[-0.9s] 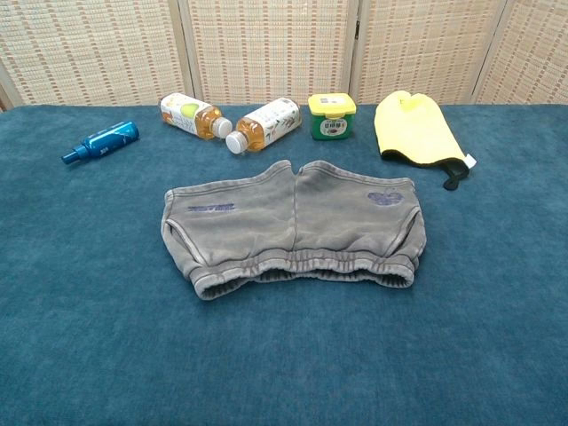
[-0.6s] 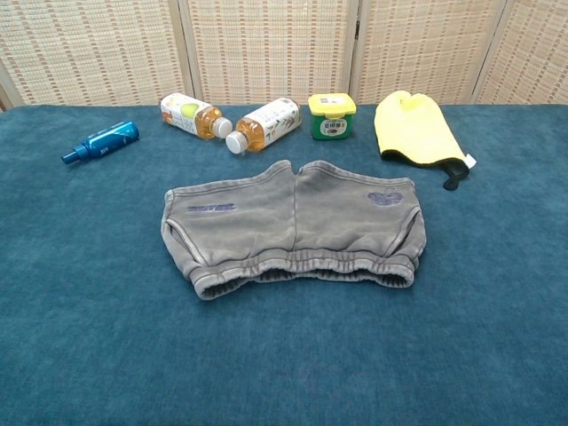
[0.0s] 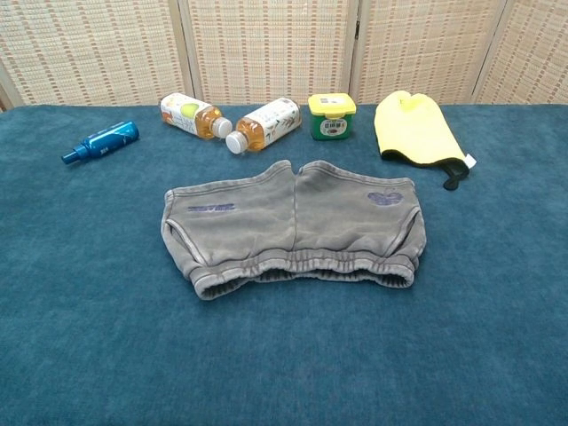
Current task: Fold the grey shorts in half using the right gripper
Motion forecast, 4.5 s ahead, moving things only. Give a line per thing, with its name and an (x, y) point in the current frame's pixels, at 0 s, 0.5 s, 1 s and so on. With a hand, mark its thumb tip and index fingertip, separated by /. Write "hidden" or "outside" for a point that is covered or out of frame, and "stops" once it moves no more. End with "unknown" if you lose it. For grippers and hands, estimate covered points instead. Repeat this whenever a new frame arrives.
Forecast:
grey shorts: (294, 227) (294, 227) (294, 227) (291, 227) (327, 226) (364, 225) (364, 226) (337, 230) (330, 229) (329, 229)
five-fingered robot hand: outside (497, 217)/(467, 176) (445, 232)/(414, 199) (415, 227)/(395, 212) (446, 217)/(431, 208) (461, 187)/(445, 179) (398, 173)/(380, 168) (313, 203)/(293, 199) (343, 188)/(282, 118) (495, 165)/(445, 78)

